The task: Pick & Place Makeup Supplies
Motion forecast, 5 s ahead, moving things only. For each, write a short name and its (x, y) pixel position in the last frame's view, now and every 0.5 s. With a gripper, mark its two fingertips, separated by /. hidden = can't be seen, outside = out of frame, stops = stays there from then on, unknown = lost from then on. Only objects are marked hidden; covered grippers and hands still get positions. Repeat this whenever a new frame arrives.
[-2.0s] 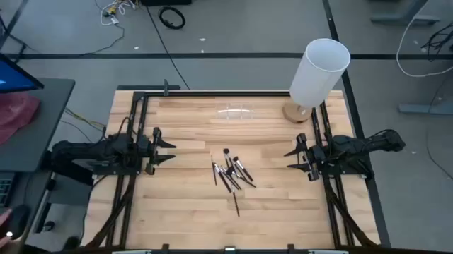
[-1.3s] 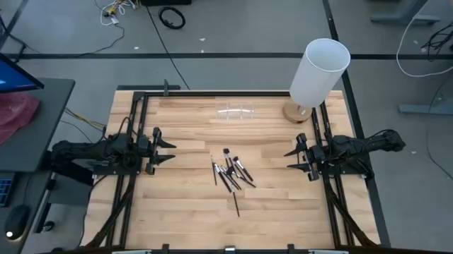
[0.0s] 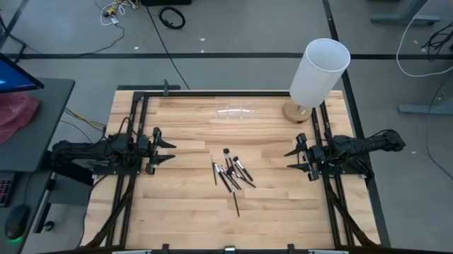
large black powder brush: (243, 169) (243, 169) (243, 169) (243, 169) (243, 169) (243, 169) (243, 169) (243, 169) (241, 168) (234, 150) (226, 127)
thin black makeup brush: (231, 177) (231, 177) (231, 177) (231, 177) (231, 177) (231, 177) (231, 177) (229, 175) (224, 170) stops
robot's right gripper: (287, 166)/(284, 156) (296, 161)/(293, 150) (294, 144)/(292, 134) (272, 138)/(272, 129) (245, 150)/(248, 143) (239, 173)/(244, 168) (241, 169)/(244, 166) (240, 169)/(243, 164) (244, 166)/(244, 165) (236, 156)/(236, 155) (223, 126)/(223, 125)

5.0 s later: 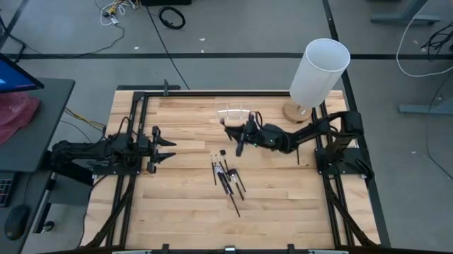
large black powder brush: (226, 129) (218, 111) (213, 124) (209, 134) (207, 139) (206, 140) (206, 141) (211, 125) (217, 103) stops
robot's left gripper: (176, 145)/(175, 153) (175, 144)/(175, 153) (172, 133)/(173, 142) (185, 129)/(187, 142) (206, 131)/(207, 144) (211, 136)/(211, 143) (211, 140)/(211, 143) (214, 116)/(214, 119) (227, 94)/(228, 96) (225, 95)/(226, 97) (221, 93)/(223, 96)
robot's right gripper: (224, 128)/(224, 127) (216, 110)/(216, 110) (212, 125)/(212, 124) (207, 136)/(207, 135) (206, 142)/(206, 141) (205, 145)/(205, 144) (205, 146)/(205, 143) (226, 142)/(230, 133) (234, 146)/(237, 139) stops

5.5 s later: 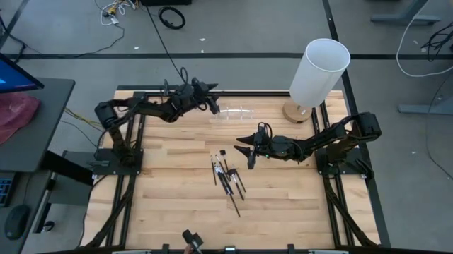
flat black makeup brush: (226, 165) (226, 165) (226, 165) (226, 165) (226, 165) (227, 163) (228, 159) (230, 156) (233, 151) (237, 152) (236, 153)
fan-shaped makeup brush: (237, 185) (237, 185) (237, 185) (237, 185) (237, 184) (238, 183) (240, 180) (243, 176) (246, 171) stops
thin black makeup brush: (239, 179) (239, 179) (239, 179) (239, 179) (239, 179) (240, 178) (242, 178) (249, 177) (271, 191) (284, 207) (292, 219)
robot's left gripper: (217, 85)/(223, 92) (202, 93)/(207, 101) (194, 133)/(195, 139) (192, 133)/(193, 138) (192, 133)/(193, 138) (192, 133)/(193, 138) (191, 132)/(193, 137) (191, 132)/(193, 137) (192, 133)/(193, 138) stops
robot's right gripper: (234, 146)/(236, 140) (234, 147)/(236, 141) (227, 152)/(230, 146) (221, 160)/(225, 156) (222, 159)/(224, 157) (222, 157)/(224, 155) (221, 155)/(225, 151) (227, 153)/(227, 153) (220, 144)/(220, 144) (223, 142)/(223, 142) (227, 142)/(231, 138)

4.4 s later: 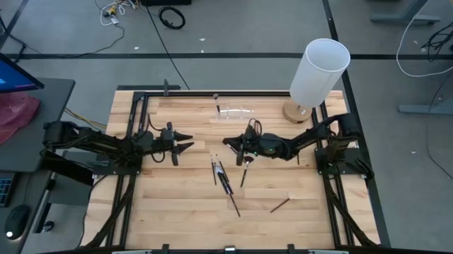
flat black makeup brush: (237, 152) (236, 153) (236, 153) (232, 150) (226, 149) (223, 150) (222, 150) (221, 149) (217, 148) (210, 143) (207, 141)
thin black makeup brush: (282, 204) (291, 217) (294, 224) stops
robot's right gripper: (224, 139)/(225, 139) (227, 141)/(229, 139) (227, 148)/(231, 144) (230, 145)/(230, 145) (213, 140)/(213, 140) (216, 147)/(218, 143) (216, 150)/(218, 146) (218, 151)/(218, 151) (213, 147)/(213, 147) (208, 142)/(208, 142) (204, 134)/(204, 134)

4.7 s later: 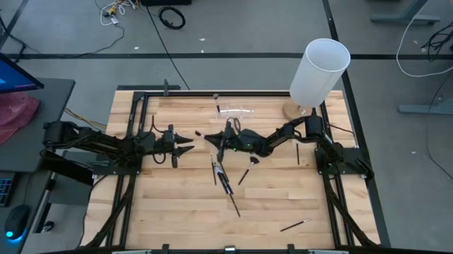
flat black makeup brush: (207, 140) (207, 142) (207, 144) (208, 146) (209, 148) (209, 149) (209, 149) (210, 149) (210, 149) (210, 148) (218, 129)
robot's left gripper: (194, 141)/(194, 146) (195, 138)/(195, 143) (216, 146)/(214, 156) (216, 144)/(216, 150) (217, 151)/(217, 151) (212, 152)/(212, 152) stops
robot's right gripper: (204, 137)/(204, 137) (201, 138)/(201, 138) (199, 140)/(199, 140) (201, 141)/(201, 141) (200, 146)/(200, 144) (217, 150)/(218, 143) (209, 147)/(211, 138) (205, 148)/(206, 142) (203, 147)/(204, 143) (202, 144)/(202, 143) (212, 126)/(212, 126)

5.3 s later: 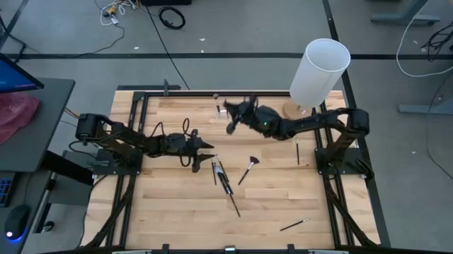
flat black makeup brush: (226, 109) (234, 99) (234, 106) stops
robot's right gripper: (224, 103)/(224, 103) (229, 93)/(229, 93) (229, 98)/(230, 97) (228, 99)/(233, 96) (230, 105)/(235, 100) (256, 153)/(261, 148) (281, 155)/(288, 154) (291, 144)/(301, 143) (295, 145)/(301, 144) (291, 147)/(293, 147) (278, 150)/(279, 150)

